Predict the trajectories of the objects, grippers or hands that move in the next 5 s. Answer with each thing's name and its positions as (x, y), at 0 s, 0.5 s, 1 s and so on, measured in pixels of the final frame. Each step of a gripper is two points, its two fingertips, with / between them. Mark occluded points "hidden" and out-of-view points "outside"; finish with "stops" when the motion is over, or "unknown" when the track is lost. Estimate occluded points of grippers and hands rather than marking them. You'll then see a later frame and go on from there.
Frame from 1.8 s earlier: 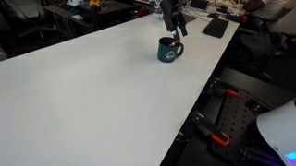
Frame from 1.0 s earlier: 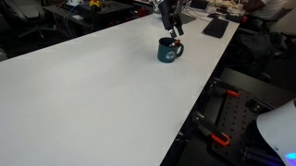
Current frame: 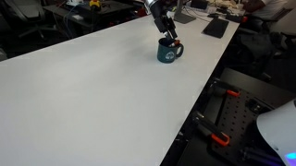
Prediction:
white marker with orange cap: (171, 47) (171, 47) (171, 47) (171, 47) (171, 47) (171, 47) (171, 47) (171, 47) (171, 47) (169, 45) (167, 39)
gripper: (175, 38)/(170, 40) (174, 39)/(170, 40) (175, 39)/(171, 40) (175, 39)/(171, 41) (174, 41)/(171, 42) (174, 43)/(171, 44) (174, 44)/(171, 45) (174, 46)/(171, 47) (173, 46)/(172, 47) (173, 45)/(171, 45) (170, 36)/(168, 36)

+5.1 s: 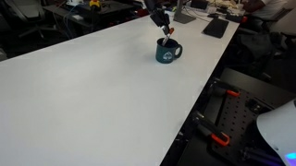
white marker with orange cap: (166, 38) (166, 39) (167, 45) stops
gripper: (169, 35)/(167, 35) (165, 23)/(163, 23) (163, 20)/(161, 20) (165, 26)/(158, 26) (167, 30)/(159, 30) (171, 34)/(163, 34) (173, 37)/(164, 37) (172, 39)/(167, 39) (171, 40)/(170, 40) (173, 39)/(167, 39) (172, 38)/(164, 38)

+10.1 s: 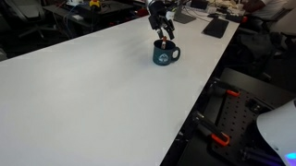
gripper: (172, 40)/(162, 38) (171, 40)/(163, 39) (171, 40)/(162, 39) (170, 41)/(164, 40) (168, 41)/(166, 41) (170, 41)/(164, 41) (170, 40)/(159, 39) (168, 36)/(159, 35) (164, 13)/(156, 14) (170, 10)/(165, 14) (172, 11)/(167, 15)

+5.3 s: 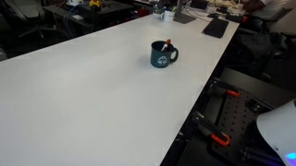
gripper: (166, 3)/(161, 8) (159, 1)/(156, 5) (163, 8)/(162, 11) (161, 13)/(160, 17) (158, 23)/(156, 27) (160, 31)/(157, 35) (161, 30)/(159, 34) (162, 32)/(160, 36) (165, 43)/(163, 48) (167, 47)/(166, 52) (168, 47)/(166, 52)

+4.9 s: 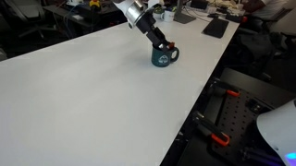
white marker with orange cap: (166, 49) (166, 49) (166, 48) (166, 48) (166, 48) (165, 48) (163, 48) (163, 48) (162, 46) (161, 45) (159, 46)
gripper: (168, 47)/(167, 52) (168, 47)/(166, 51) (165, 43)/(163, 48) (165, 41)/(163, 46) (166, 44)/(165, 47) (167, 46)/(166, 49) (168, 49)/(167, 51) (168, 49)/(168, 51) (169, 48)/(168, 49) (166, 46)/(166, 47) (163, 44)/(163, 46)

